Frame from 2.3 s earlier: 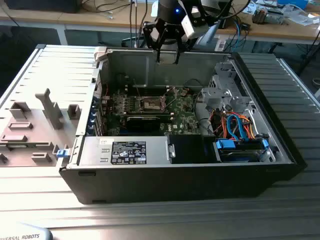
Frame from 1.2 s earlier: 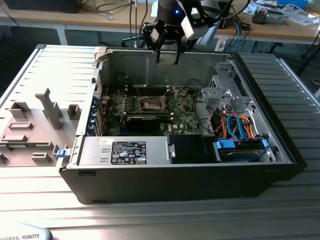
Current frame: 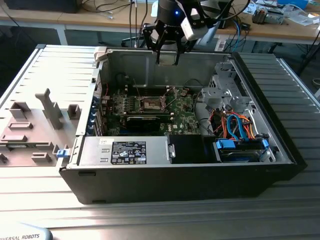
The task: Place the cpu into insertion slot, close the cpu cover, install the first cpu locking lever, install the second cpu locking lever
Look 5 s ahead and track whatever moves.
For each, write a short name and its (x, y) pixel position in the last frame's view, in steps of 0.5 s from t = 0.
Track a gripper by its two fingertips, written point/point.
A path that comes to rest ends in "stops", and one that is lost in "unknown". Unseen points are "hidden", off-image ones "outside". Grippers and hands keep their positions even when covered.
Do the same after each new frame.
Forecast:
silver CPU chip: (166, 60) (166, 61) (166, 63) (166, 64) stops
gripper: (175, 64)/(159, 63) (174, 66)/(159, 65) (174, 66)/(159, 65) (174, 68)/(159, 67) stops

